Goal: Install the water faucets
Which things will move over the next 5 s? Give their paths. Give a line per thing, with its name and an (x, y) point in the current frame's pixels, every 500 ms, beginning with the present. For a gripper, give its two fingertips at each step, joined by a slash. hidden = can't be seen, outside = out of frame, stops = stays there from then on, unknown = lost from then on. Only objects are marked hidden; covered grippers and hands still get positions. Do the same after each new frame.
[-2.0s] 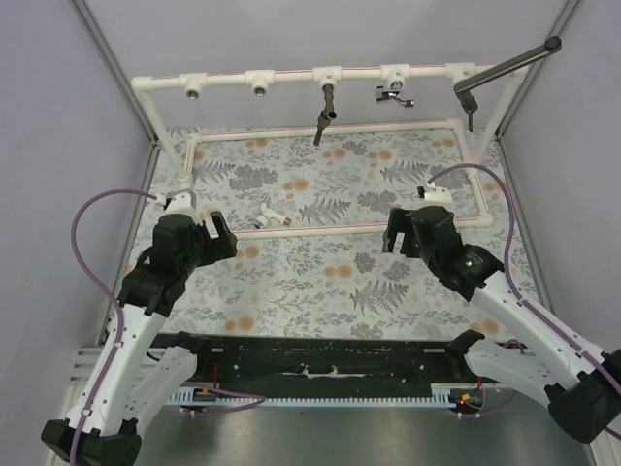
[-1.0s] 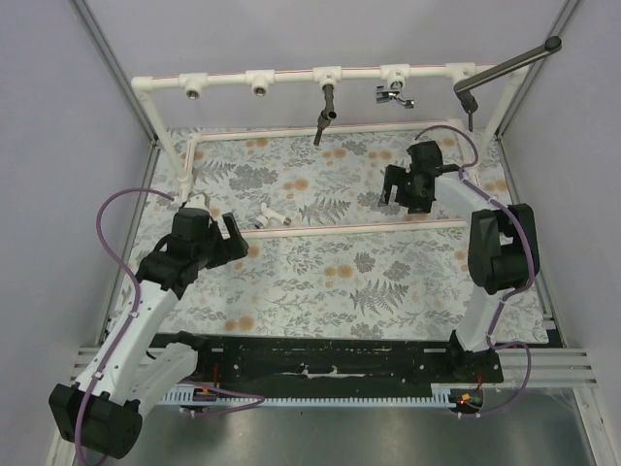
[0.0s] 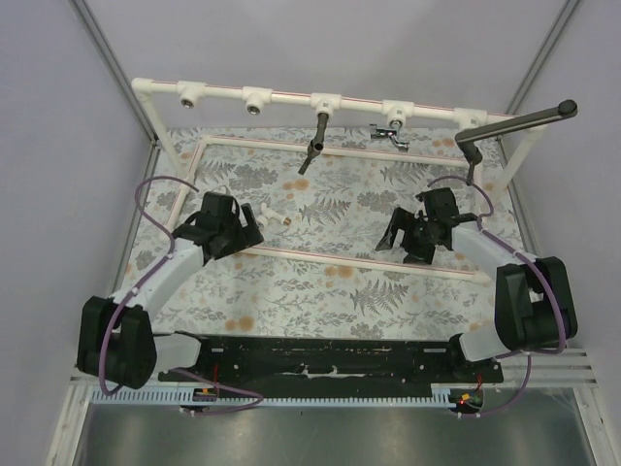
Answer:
white faucet with chrome knob: (272, 217) (272, 217) (272, 218) (278, 227) (296, 240) (301, 247) (300, 250) (298, 250) (299, 246) (307, 239) (309, 248)
left gripper: (246, 205)/(229, 208) (265, 184)/(247, 188) (271, 217)/(253, 220) (278, 231)/(263, 232) (300, 243)/(285, 244) (305, 250)/(290, 251) (303, 254)/(288, 255) (299, 249)/(284, 251) (290, 243)/(273, 237) (282, 256)/(260, 226) (296, 262)/(287, 226)
right gripper: (377, 249)/(405, 261) (375, 259)/(403, 268) (365, 257)/(390, 263) (338, 257)/(356, 268) (317, 259)/(337, 272) (311, 255)/(331, 270) (310, 250)/(330, 266) (307, 248)/(323, 259) (310, 244)/(320, 250) (319, 237)/(325, 241) (319, 245)/(325, 249)

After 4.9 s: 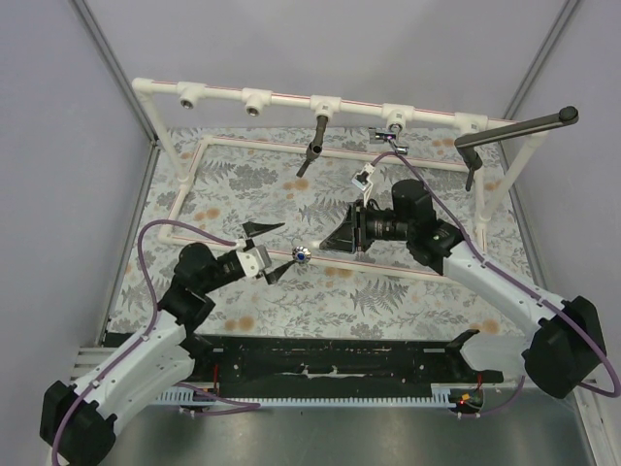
white faucet with chrome knob: (309, 248) (309, 250) (309, 250) (307, 250) (293, 216) (261, 203) (242, 199) (239, 198) (236, 195) (230, 185) (225, 176)
white pipe frame with fittings: (341, 181) (341, 181) (341, 181) (341, 181) (341, 181) (341, 181) (341, 181) (341, 181) (343, 182) (350, 187) (356, 192)
left gripper: (295, 261)/(284, 224) (306, 266)/(302, 236) (303, 263)/(306, 232) (303, 261)/(305, 241) (296, 229)/(288, 220) (271, 217)/(255, 206) (254, 210)/(235, 197) (251, 208)/(231, 194) (248, 204)/(227, 189) (243, 194)/(221, 178) (238, 185)/(215, 169)
right gripper: (319, 245)/(325, 249) (320, 247)/(325, 250) (319, 247)/(325, 250) (318, 243)/(324, 247) (331, 233)/(355, 244) (352, 203)/(384, 223) (362, 165)/(392, 186) (372, 136)/(397, 152) (380, 122)/(401, 136) (390, 129)/(409, 146) (398, 136)/(415, 156)

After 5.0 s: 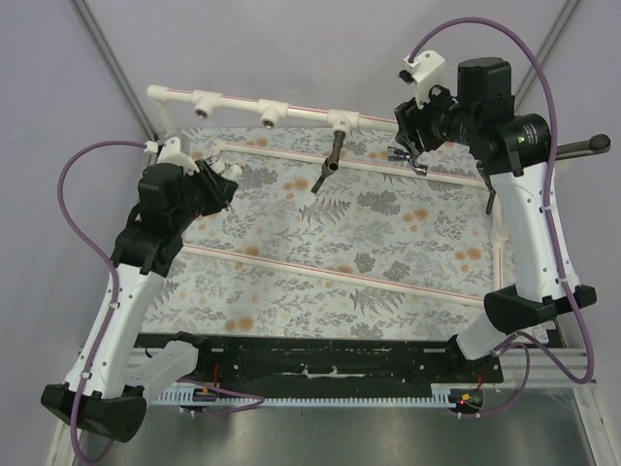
white faucet with chrome knob: (225, 176) (220, 169) (205, 154) (202, 134) (200, 134) (194, 136) (195, 135) stops
left gripper: (238, 185)/(215, 169) (233, 178)/(210, 162) (221, 162)/(196, 148) (218, 140)/(194, 134) (216, 139)/(194, 137) (210, 140)/(191, 142) (210, 139)/(198, 137) (213, 140)/(204, 133) (214, 138)/(206, 130) (209, 137)/(201, 128) (209, 138)/(201, 128)
right gripper: (397, 137)/(414, 156) (379, 131)/(401, 147) (375, 131)/(398, 147) (385, 135)/(405, 152) (386, 137)/(408, 154) stops

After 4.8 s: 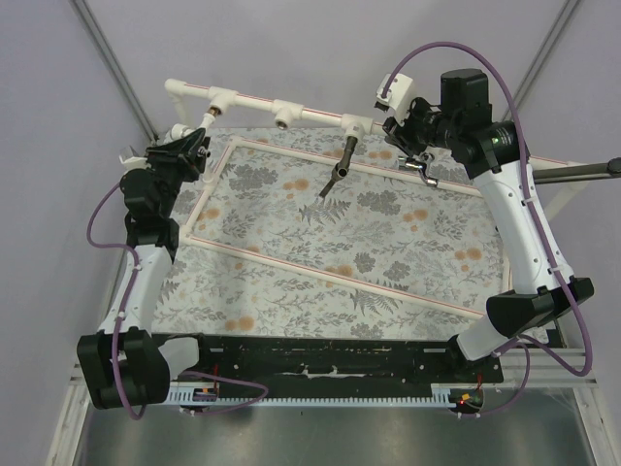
white faucet with chrome knob: (195, 131) (197, 131) (197, 131) (200, 128) (202, 125) (206, 121) (212, 118) (212, 115) (210, 114) stops
left gripper: (208, 138)/(200, 129) (211, 137)/(204, 127) (211, 137)/(204, 127) (213, 135)/(206, 125) (216, 131)/(209, 123) (220, 127)/(210, 122) (230, 128)/(210, 124) (229, 126)/(208, 118) (224, 124)/(211, 115) (219, 123)/(215, 113) (218, 122)/(215, 113)

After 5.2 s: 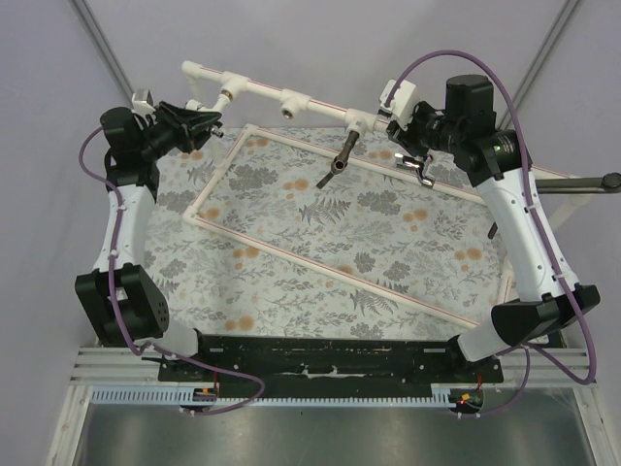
white faucet with chrome knob: (208, 112) (209, 112) (211, 113) (213, 113) (214, 112) (215, 112) (217, 112) (220, 114) (222, 116) (221, 116) (218, 119)
left gripper: (218, 122)/(215, 113) (220, 120)/(208, 113) (224, 121)/(203, 110) (224, 122)/(202, 108) (223, 123)/(202, 110) (222, 123)/(204, 113) (222, 124)/(207, 113) (222, 125)/(210, 114) (221, 128)/(212, 116) (223, 130)/(206, 115) (223, 139)/(187, 116)

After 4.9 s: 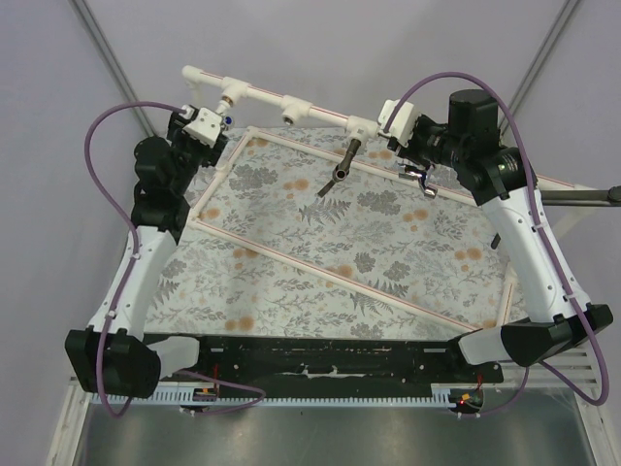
left gripper: (226, 139)/(189, 113) (209, 141)/(176, 129) (199, 128)/(178, 127) (210, 147)/(203, 118) (217, 139)/(213, 112) (222, 130)/(221, 109) (224, 125)/(224, 114) (226, 122)/(217, 116) (226, 123)/(210, 114) (230, 133)/(197, 115) (207, 132)/(194, 117)

